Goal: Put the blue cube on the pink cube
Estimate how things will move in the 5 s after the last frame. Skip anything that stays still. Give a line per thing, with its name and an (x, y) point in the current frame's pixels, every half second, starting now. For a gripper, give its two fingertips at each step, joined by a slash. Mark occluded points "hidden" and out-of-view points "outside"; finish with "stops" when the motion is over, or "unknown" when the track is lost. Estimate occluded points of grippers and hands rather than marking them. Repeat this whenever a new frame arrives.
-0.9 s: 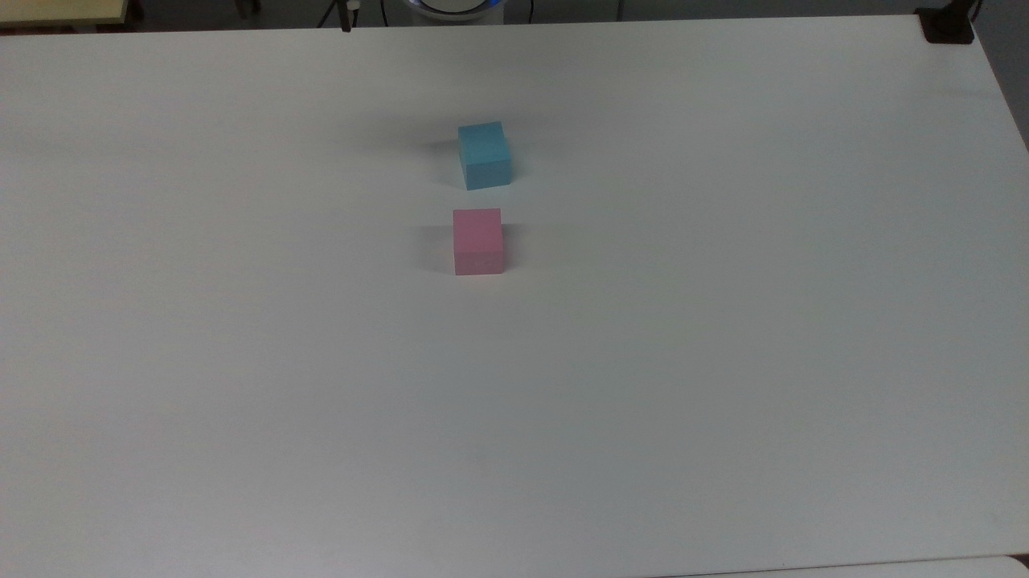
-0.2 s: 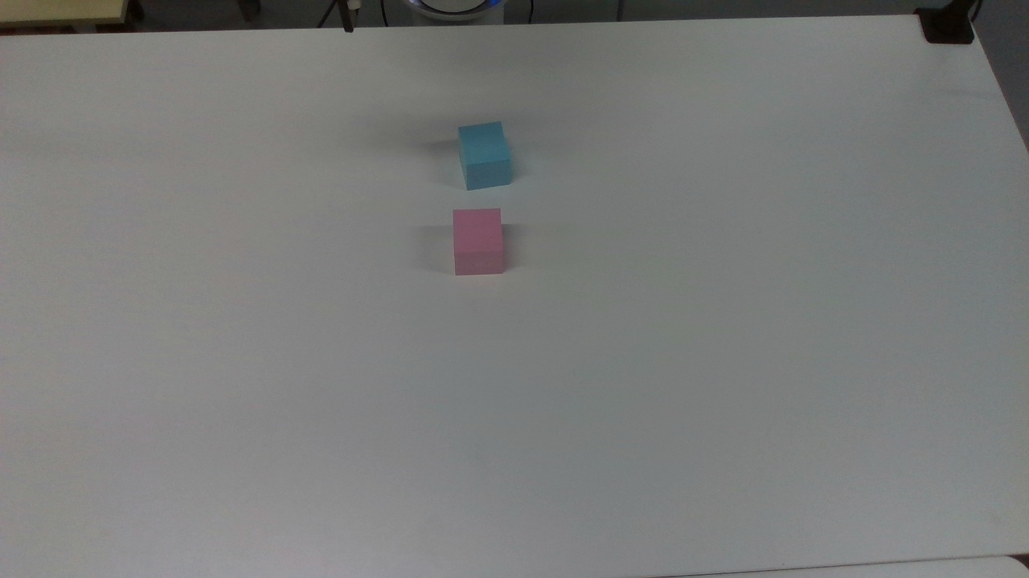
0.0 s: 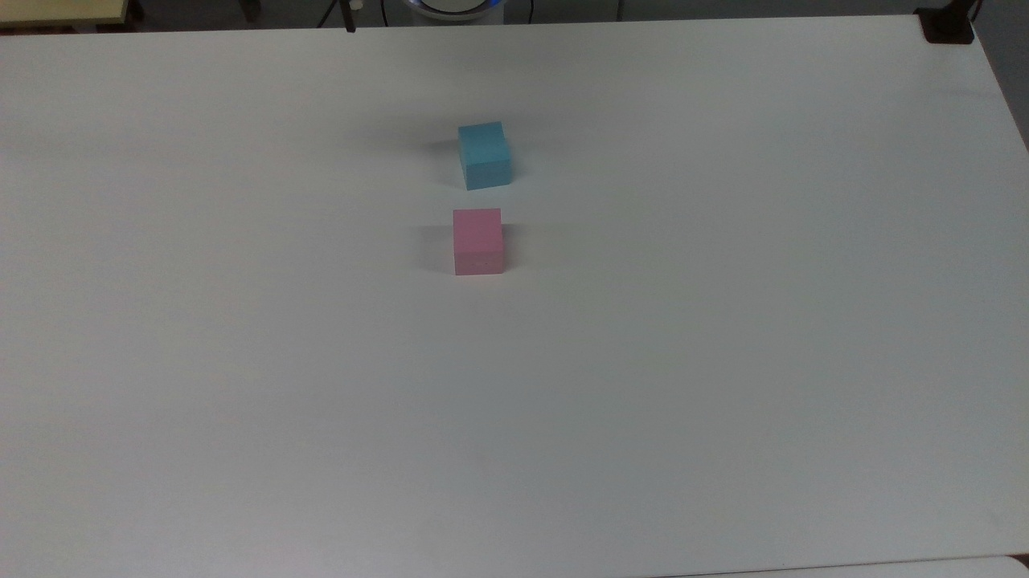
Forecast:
blue cube: (484, 156) (484, 156) (484, 156) (484, 156) (484, 156) (485, 156) (490, 156) (470, 163) (451, 171) (466, 202) (469, 213)
black robot gripper: (251, 19)/(350, 31) (278, 35)/(377, 42) (314, 66)/(405, 64) (385, 98)/(464, 87) (433, 130)/(508, 120) (452, 151)/(520, 142) (464, 161)/(515, 152) (446, 165)/(492, 160) (424, 172)/(476, 170) (440, 204)/(490, 201) (444, 215)/(494, 213)

